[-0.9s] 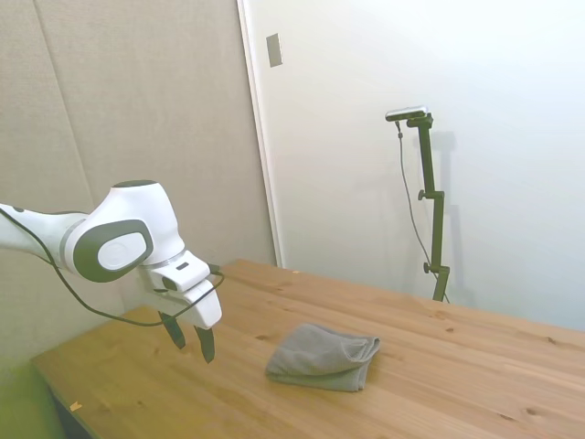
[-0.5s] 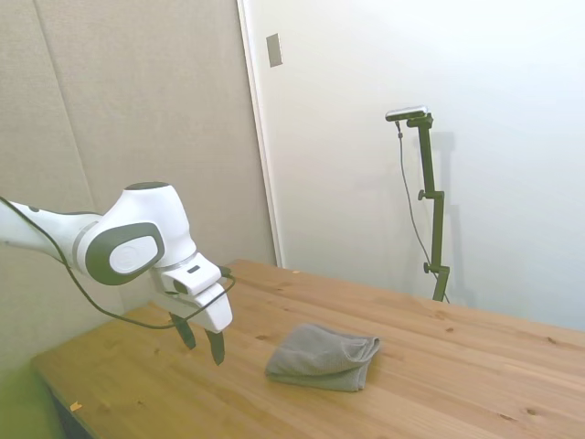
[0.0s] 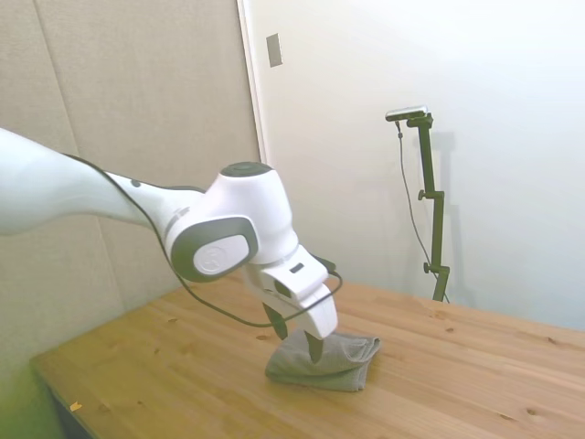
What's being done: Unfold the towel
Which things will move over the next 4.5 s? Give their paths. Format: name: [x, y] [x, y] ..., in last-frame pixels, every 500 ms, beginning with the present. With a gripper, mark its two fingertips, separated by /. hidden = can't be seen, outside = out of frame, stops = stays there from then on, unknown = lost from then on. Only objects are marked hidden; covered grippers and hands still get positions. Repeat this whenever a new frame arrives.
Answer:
gray towel: [324, 358] [324, 358] [324, 358] [324, 358] [323, 357] [312, 348] [301, 347] [291, 346] [285, 346] [280, 347]
gripper: [316, 355]/[286, 334] [350, 366]/[319, 342] [356, 370]/[324, 345] [349, 364]/[328, 347] [334, 346]/[325, 340] [282, 307]/[282, 307] [247, 291]/[247, 291] [231, 293]/[231, 293] [229, 289]/[229, 289] [231, 286]/[219, 284]

